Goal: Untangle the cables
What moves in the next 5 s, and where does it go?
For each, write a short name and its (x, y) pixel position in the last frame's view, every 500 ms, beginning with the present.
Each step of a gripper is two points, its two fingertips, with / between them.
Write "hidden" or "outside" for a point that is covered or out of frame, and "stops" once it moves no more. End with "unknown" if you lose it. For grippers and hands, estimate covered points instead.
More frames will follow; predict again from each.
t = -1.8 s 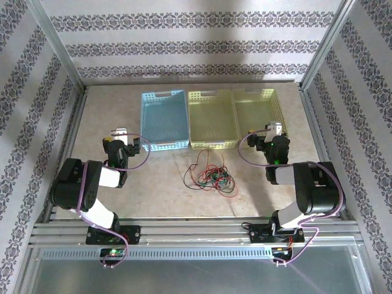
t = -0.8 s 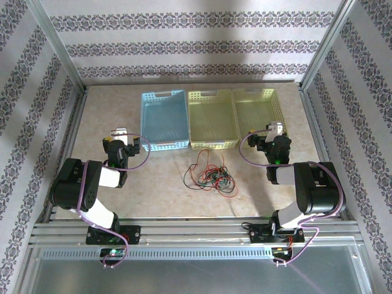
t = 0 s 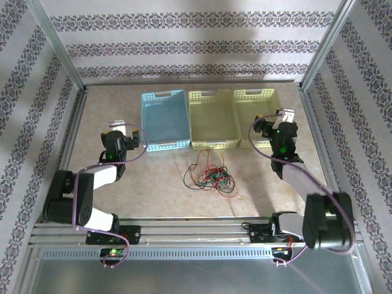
red cable: (222, 181) (222, 181) (222, 181) (222, 182) (231, 169) (246, 147) (261, 126) (273, 104) (290, 71) (267, 116) (260, 124)
red cable: (210, 176) (210, 176) (210, 176) (211, 175) (211, 173) (209, 170) stops
green cables: (217, 179) (217, 179) (217, 179) (219, 178) (218, 175) (216, 170) (213, 164) (213, 164) (214, 165) (215, 166) (218, 168)
robot's left gripper: (111, 133)/(132, 131) (116, 140)/(139, 136) (175, 148)/(196, 153) (198, 160)/(215, 170) (201, 166)/(214, 173) (199, 165)/(205, 167) (199, 164)/(200, 164) (198, 164)/(199, 164) (200, 165)/(200, 166) (201, 166)/(202, 166) (203, 166)/(204, 166)
robot's right gripper: (260, 117)/(282, 120) (221, 155)/(240, 153) (222, 176)/(239, 173) (227, 186)/(233, 185) (235, 175)/(235, 175) (254, 141)/(254, 141) (286, 108)/(286, 108) (306, 83)/(306, 83) (304, 63)/(304, 63) (282, 104)/(282, 104) (270, 124)/(270, 124)

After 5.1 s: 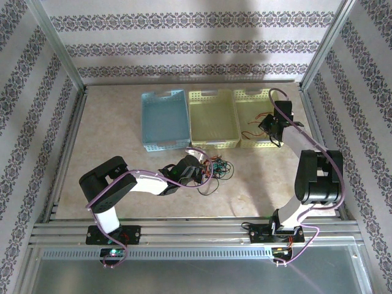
robot's right gripper: (268, 127)/(268, 127) (271, 118)/(279, 125) (259, 126)/(269, 131) (228, 149)/(238, 150) (220, 157)/(229, 157) (214, 167)/(219, 166) (213, 162)/(217, 163) (214, 161)/(214, 161) (213, 159)/(217, 160) (210, 159)/(215, 160) (210, 160)/(213, 160)

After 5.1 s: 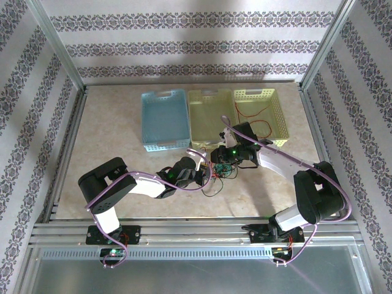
red cable: (208, 165) (208, 165) (208, 165) (209, 162) (210, 159) (210, 159) (210, 159) (208, 159) (205, 160) (203, 160) (201, 160)
robot's left gripper: (209, 167)/(209, 167) (209, 167)/(209, 167) (208, 167)/(208, 167) (208, 163)/(209, 163) (204, 165)/(205, 165) (206, 165)/(206, 166) (207, 166)/(207, 166) (187, 150)/(199, 153) (181, 158)/(194, 159) (155, 162)/(169, 157) (157, 162)/(171, 159)
robot's right gripper: (210, 160)/(213, 161) (206, 160)/(210, 161) (211, 161)/(211, 161) (232, 138)/(232, 138) (255, 123)/(255, 123) (227, 148)/(234, 149) (223, 157)/(231, 158) (218, 158)/(226, 158) (211, 164)/(218, 162) (200, 163)/(207, 161) (200, 163)/(202, 162)

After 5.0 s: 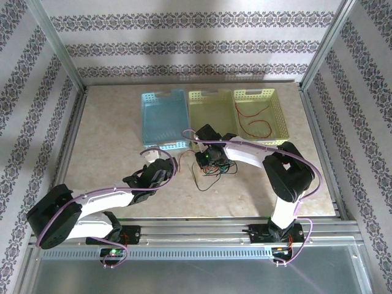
red cable: (201, 160) (204, 151) (209, 145) (227, 127) (254, 113) (275, 97) (270, 87) (260, 119) (260, 120) stops
red cable: (213, 165) (210, 164) (210, 164) (209, 165) (206, 165) (204, 165) stops
robot's left gripper: (158, 163)/(172, 159) (180, 161)/(194, 163) (202, 159)/(215, 164) (206, 162)/(212, 165) (204, 162)/(210, 164) (200, 159)/(210, 162) (198, 156)/(208, 158) (196, 157)/(207, 159) (195, 155)/(206, 157) (194, 157)/(205, 159) (183, 157)/(195, 158)
robot's right gripper: (201, 163)/(202, 162) (206, 147)/(206, 147) (216, 144)/(216, 144) (236, 124)/(236, 124) (266, 104)/(266, 104) (280, 84)/(280, 84) (272, 77)/(272, 77) (261, 113)/(261, 113) (269, 115)/(275, 121) (230, 146)/(237, 148) (206, 174)/(213, 170)

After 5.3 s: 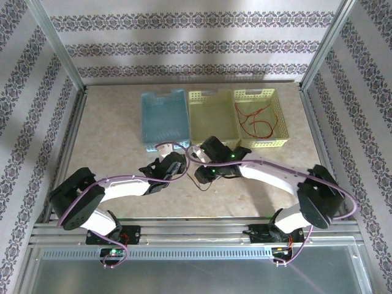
red cable: (203, 167) (203, 167) (203, 167) (204, 167) (206, 167) (205, 166) (204, 165) (216, 139) (232, 107) (251, 118) (251, 119)
black cables: (215, 166) (214, 167) (214, 168) (216, 164) (216, 169) (216, 174) (217, 174) (218, 174) (221, 175) stops
green cables: (220, 164) (220, 165) (220, 167) (218, 166) (221, 170) (224, 173) (225, 173) (227, 173) stops
robot's left gripper: (168, 158)/(181, 157) (161, 162)/(174, 160) (163, 161)/(177, 159) (174, 157)/(189, 157) (188, 157)/(201, 159) (186, 162)/(198, 164) (190, 165)/(192, 165) (191, 161)/(191, 161) (219, 105)/(219, 105) (231, 107)/(244, 109) (207, 143)/(221, 148)
robot's right gripper: (199, 176)/(205, 172) (200, 178)/(206, 173) (204, 177)/(205, 177) (207, 153)/(207, 153) (224, 155)/(224, 155) (225, 158)/(225, 158) (228, 156)/(228, 156) (232, 157)/(232, 157) (235, 159)/(235, 159) stops

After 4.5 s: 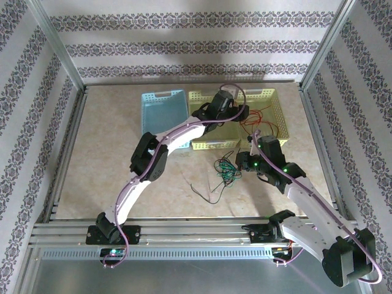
black cables: (222, 175) (222, 175) (222, 174) (217, 172) (211, 170) (209, 170) stops
green cables: (230, 174) (230, 174) (230, 172) (226, 170) (219, 170) (217, 170) stops
robot's left gripper: (231, 107)/(245, 109) (207, 142)/(221, 146) (220, 159)/(228, 162) (220, 159)/(220, 159) (207, 161)/(207, 161) (205, 162)/(205, 162) (203, 163)/(203, 163) (203, 164)/(203, 164) stops
robot's right gripper: (237, 158)/(237, 158) (237, 157)/(237, 157) (238, 155)/(239, 155) (238, 157)/(246, 159) (232, 164)/(240, 166) (226, 165)/(232, 167) (231, 166)/(231, 166) (249, 153)/(249, 153) (275, 143)/(275, 143) (221, 154)/(233, 154) (214, 157)/(225, 157)

